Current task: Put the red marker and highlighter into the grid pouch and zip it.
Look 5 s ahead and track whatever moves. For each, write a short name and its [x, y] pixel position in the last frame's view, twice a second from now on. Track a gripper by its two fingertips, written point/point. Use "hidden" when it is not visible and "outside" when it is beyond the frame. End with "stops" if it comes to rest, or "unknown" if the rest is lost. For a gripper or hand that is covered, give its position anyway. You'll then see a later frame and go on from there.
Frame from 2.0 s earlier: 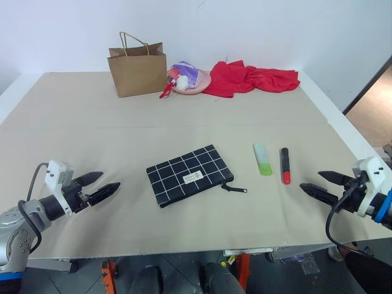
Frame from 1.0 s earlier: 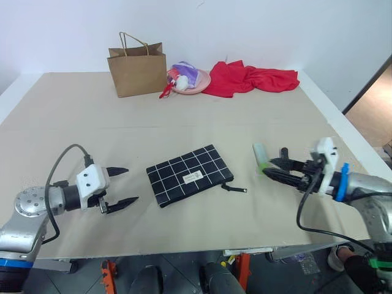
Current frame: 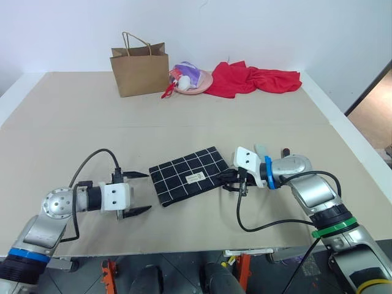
black grid pouch: [191, 176] [191, 176] [191, 176] [190, 171] [182, 151] [183, 143] [185, 145] [187, 147] [189, 150] [189, 147] [190, 145]
left gripper: [149, 175]/[152, 206] [168, 171]/[174, 200] [174, 176]/[180, 198] [183, 185]/[184, 187] [167, 163]/[168, 167] [167, 153]/[169, 156] [170, 154]/[172, 157] [172, 154]/[174, 157] [173, 155]/[175, 158] [175, 154]/[177, 156] [177, 154]/[179, 157]
right gripper: [219, 174]/[214, 178] [218, 175]/[214, 178] [218, 175]/[214, 178] [218, 175]/[214, 178] [228, 115]/[222, 124] [228, 134]/[219, 143] [215, 141]/[208, 148] [201, 147]/[199, 150] [183, 157]/[181, 160] [174, 158]/[169, 167] [210, 150]/[196, 165]

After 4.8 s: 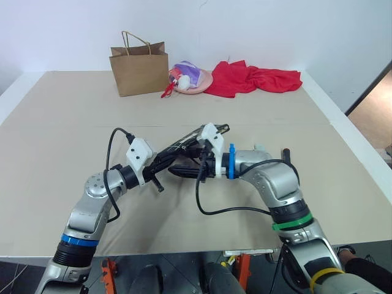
black grid pouch: [189, 143] [193, 148] [195, 150] [196, 151] [197, 152] [197, 153] [197, 153] [197, 154] [193, 154] [194, 154] [198, 156]
black marker with red cap: [285, 166] [285, 166] [278, 159] [267, 146] [255, 134] [246, 151] [243, 154] [227, 158] [210, 156] [203, 152] [210, 152]
left gripper: [176, 153]/[178, 156] [179, 156]/[180, 158] [180, 158]/[182, 160] [181, 159]/[183, 162] [182, 161]/[184, 163] [182, 162]/[184, 164] [182, 162]/[184, 164] [183, 165]/[185, 167] [182, 165]/[184, 168] [182, 163]/[184, 165] [183, 162]/[185, 165]
right gripper: [179, 153]/[168, 169] [256, 146]/[238, 159] [280, 141]/[263, 152] [267, 137]/[257, 145] [255, 133]/[250, 139] [248, 148]/[246, 156] [244, 150]/[243, 159] [223, 154]/[222, 161] [203, 150]/[200, 163] [211, 131]/[207, 157] [251, 107]/[243, 138]

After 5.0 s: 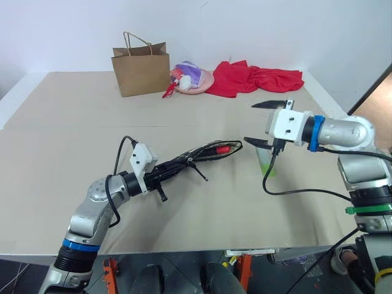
green highlighter: [262, 159] [262, 159] [267, 161] [262, 159] [248, 145] [242, 148] [237, 157] [220, 160] [216, 157] [215, 155] [212, 156]
right gripper: [251, 107]/[243, 138] [268, 145]/[251, 160] [269, 153]/[251, 167] [267, 158]/[255, 168] [255, 144]/[250, 154] [249, 144]/[247, 154] [243, 151]/[243, 162] [224, 154]/[225, 165] [218, 150]/[220, 161] [208, 147]/[208, 163] [222, 129]/[219, 155]

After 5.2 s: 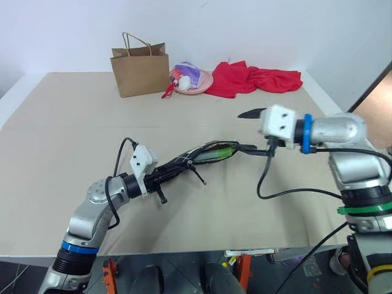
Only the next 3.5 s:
black grid pouch: [197, 156] [196, 156] [195, 154] [193, 154] [197, 154] [197, 154] [195, 162] [193, 172]
left gripper: [183, 165]/[184, 167] [182, 162]/[184, 165] [180, 159]/[182, 161] [181, 160]/[183, 162] [182, 163]/[184, 165] [182, 164]/[184, 167] [179, 166]/[185, 179] [176, 169]/[188, 197]
right gripper: [237, 116]/[232, 147] [232, 145]/[225, 170] [209, 162]/[200, 183] [195, 159]/[189, 171] [225, 151]/[224, 154] [254, 144]/[252, 146] [263, 162]/[254, 173] [278, 170]/[269, 181]

